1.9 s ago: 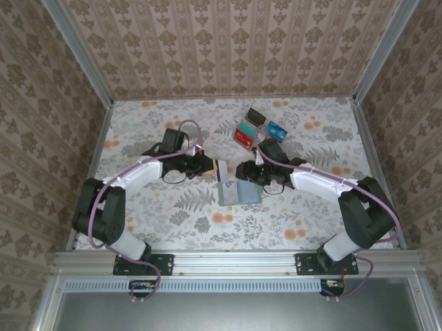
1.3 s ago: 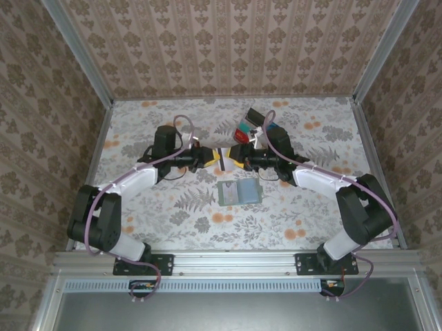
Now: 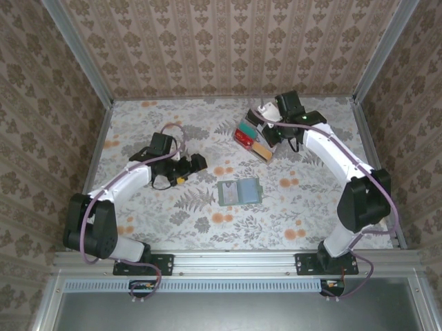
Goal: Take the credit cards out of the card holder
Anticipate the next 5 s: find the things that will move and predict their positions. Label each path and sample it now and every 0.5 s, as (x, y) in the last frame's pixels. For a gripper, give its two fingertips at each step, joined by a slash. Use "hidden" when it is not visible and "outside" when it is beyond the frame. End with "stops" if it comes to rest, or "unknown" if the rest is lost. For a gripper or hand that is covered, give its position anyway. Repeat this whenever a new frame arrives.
robot's left gripper: (187, 179)/(205, 169) (187, 181)/(205, 170) (188, 182)/(205, 172) (188, 182)/(205, 172) (189, 183)/(206, 173) (189, 183)/(206, 173) (189, 183)/(206, 173) (192, 185)/(210, 175) (208, 189)/(223, 183) (220, 188)/(228, 184) (223, 192)/(225, 191)
robot's right gripper: (266, 134)/(266, 134) (263, 141)/(264, 141) (266, 140)/(266, 140) (267, 141)/(267, 141) (266, 143)/(266, 143) (265, 143)/(269, 139) (266, 131)/(274, 126) (244, 172)/(256, 169) (235, 186)/(241, 187) (234, 189)/(239, 191) (234, 190)/(238, 192)

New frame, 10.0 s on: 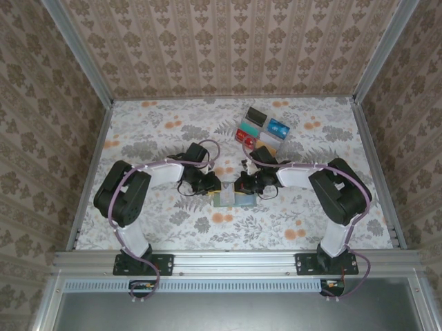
white patterned card: (227, 194) (231, 194) (233, 194) (233, 193) (241, 188) (251, 170) (259, 147) (267, 130) (270, 137) stops
robot's left gripper: (216, 193)/(219, 192) (216, 193)/(218, 192) (222, 187)/(224, 187) (224, 192)/(224, 192) (223, 192)/(224, 192) (218, 179)/(227, 177) (186, 160)/(208, 156) (176, 164)/(198, 158) (176, 163)/(198, 157) (177, 165)/(198, 159) (177, 169)/(198, 163)
robot's right gripper: (234, 192)/(234, 192) (239, 191)/(239, 192) (235, 190)/(240, 192) (234, 190)/(239, 192) (238, 189)/(238, 189) (257, 166)/(257, 166) (271, 128)/(272, 128) (266, 130)/(267, 130) (269, 137)/(269, 137) stops

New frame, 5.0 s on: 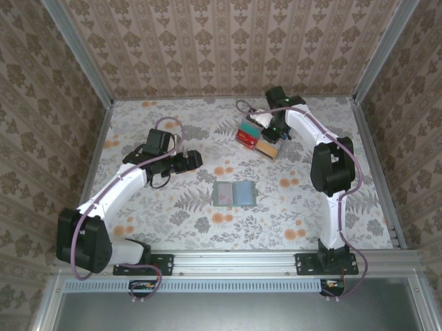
robot's right gripper: (268, 140)/(270, 138) (267, 140)/(270, 136) (267, 131)/(273, 125) (268, 133)/(270, 131) (270, 136)/(270, 135) (271, 141)/(271, 140) (272, 141)/(272, 140) (272, 140)/(273, 140) (275, 141)/(275, 140) stops

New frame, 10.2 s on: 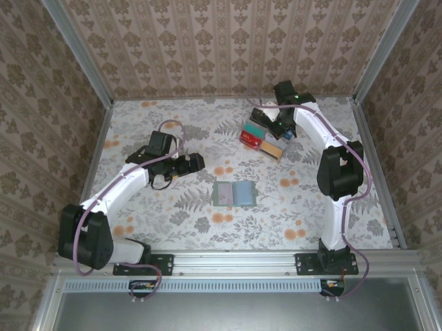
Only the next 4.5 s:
robot's left gripper: (181, 173)/(201, 166) (181, 173)/(201, 166) (181, 173)/(201, 166) (186, 177)/(206, 170) (192, 186)/(210, 177) (191, 189)/(205, 180) (206, 192)/(215, 187) (216, 192)/(223, 188) (221, 191)/(226, 188) (224, 189)/(224, 188)
robot's right gripper: (274, 133)/(275, 133) (270, 137)/(272, 135) (267, 136)/(273, 131) (261, 139)/(275, 134) (235, 186)/(251, 181) (231, 198)/(247, 192) (234, 195)/(245, 192) (234, 195)/(245, 192) (235, 194)/(246, 191) (237, 188)/(250, 186)

